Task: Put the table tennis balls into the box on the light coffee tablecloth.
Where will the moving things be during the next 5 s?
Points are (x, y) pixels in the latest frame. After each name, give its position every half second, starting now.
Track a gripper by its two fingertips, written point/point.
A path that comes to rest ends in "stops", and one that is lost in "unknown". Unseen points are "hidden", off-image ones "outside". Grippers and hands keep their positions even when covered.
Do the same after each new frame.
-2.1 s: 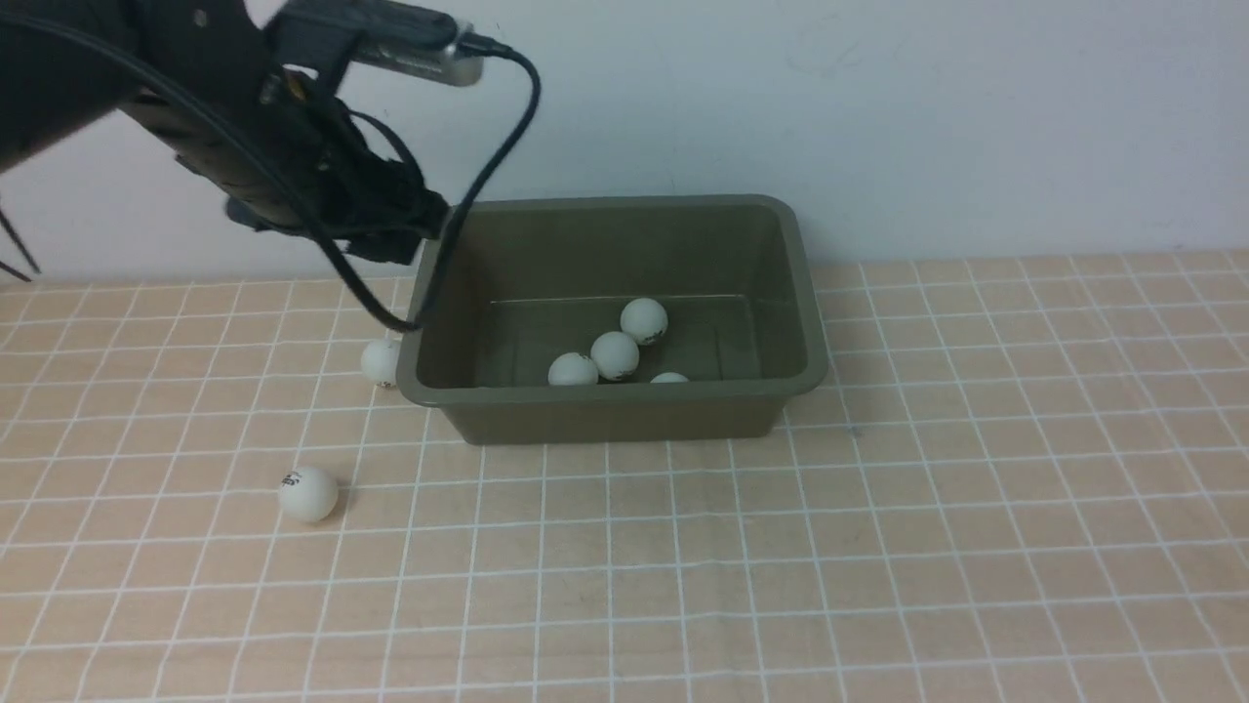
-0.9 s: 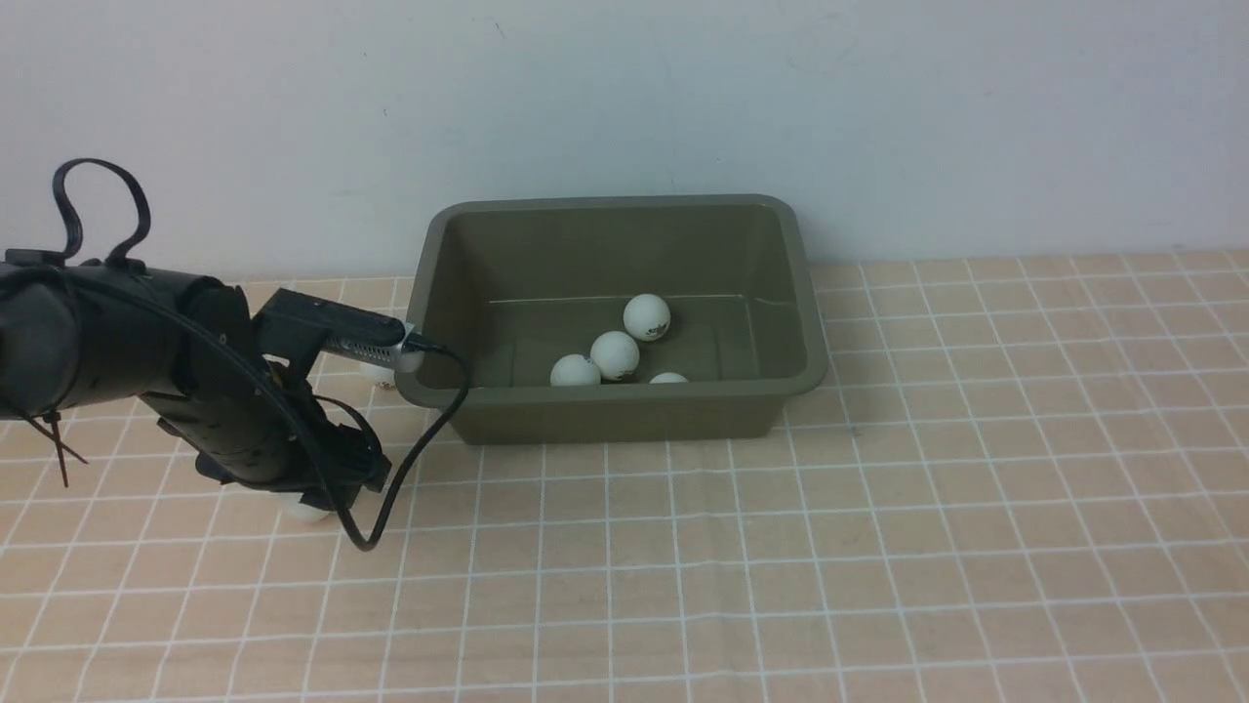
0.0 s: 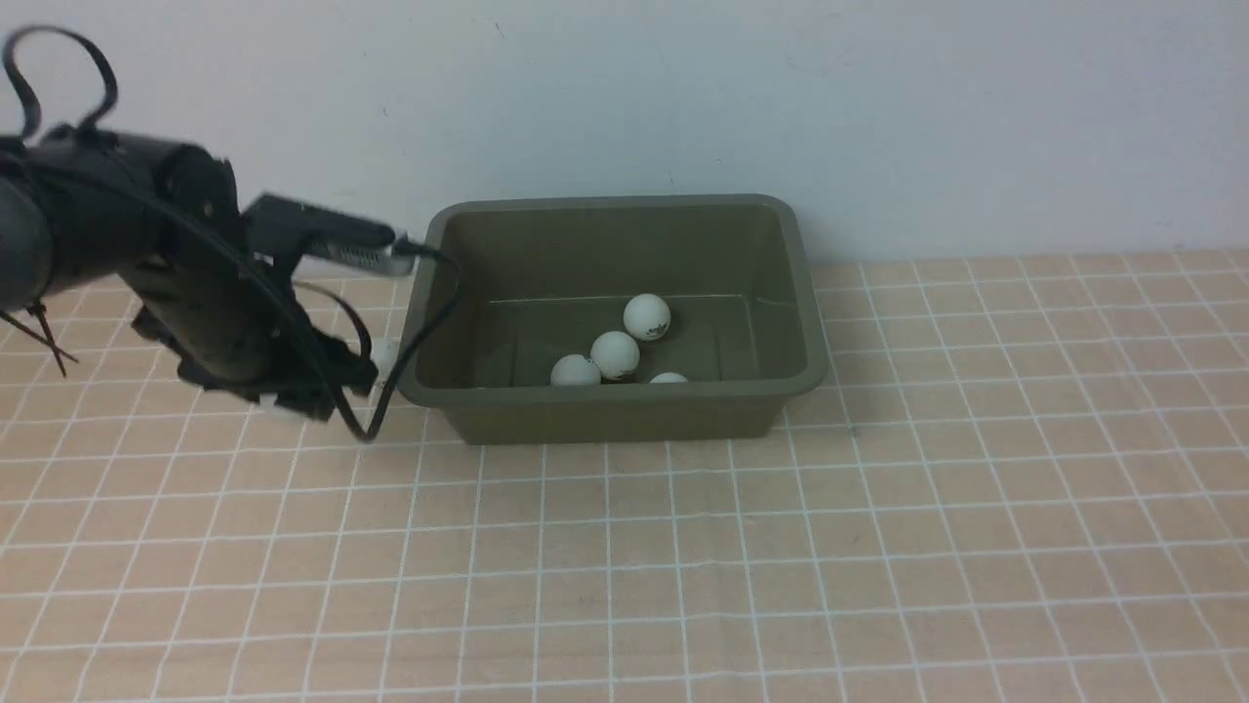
white table tennis ball: (279, 389) hidden hidden (496, 330) (491, 338) (498, 365) stops
robot's left gripper: (270, 410)/(323, 427) (439, 241)/(490, 256) (535, 316)/(581, 342) (496, 261)/(551, 288) (221, 255)/(276, 251) (290, 317)/(335, 308) (298, 297)/(355, 287) (338, 329)/(395, 320) (342, 328)/(399, 322) (338, 335)/(396, 332) (343, 336)/(401, 333)

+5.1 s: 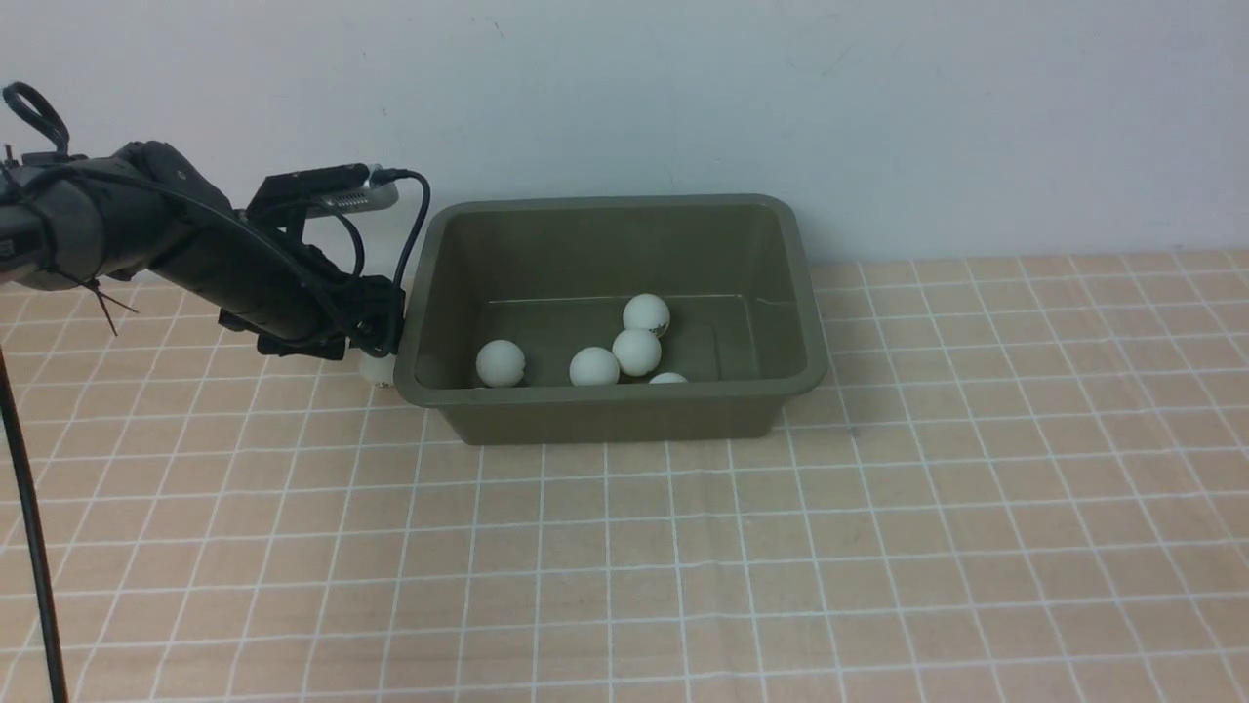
white table tennis ball: (383, 361) (381, 354) (350, 282) (361, 210) (497, 263) (560, 295) (515, 300) (498, 297) stops
white table tennis ball: (593, 369) (593, 369) (593, 369) (593, 369) (593, 369) (598, 376) (619, 401) stops
robot's left gripper: (346, 342)/(404, 339) (358, 368)/(405, 364) (338, 297)/(379, 294) (416, 190)/(459, 186) (555, 284)/(597, 290) (552, 303)/(598, 308) (549, 262)/(581, 266) (510, 33)/(510, 33) (346, 210)/(346, 210) (258, 375)/(258, 375) (259, 425)/(259, 425)

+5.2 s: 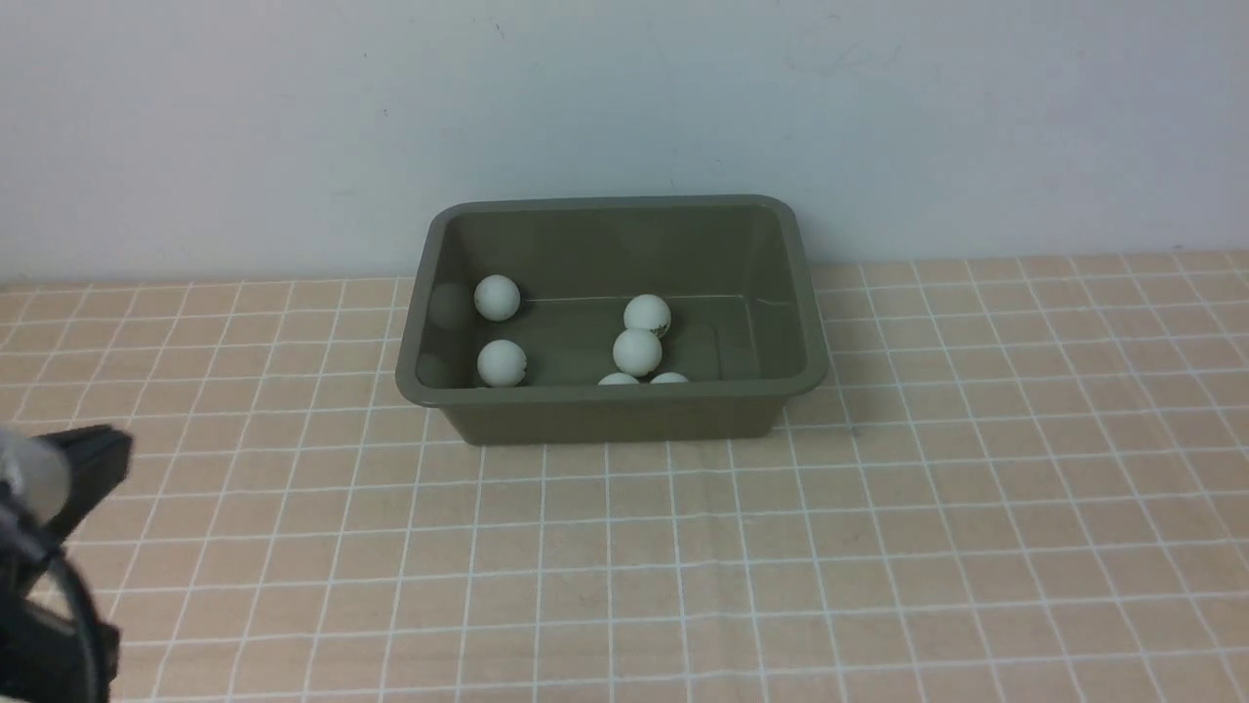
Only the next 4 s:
robot's left gripper: (142, 448)/(142, 448) (4, 608)/(4, 608) (50, 666)/(50, 666) stops

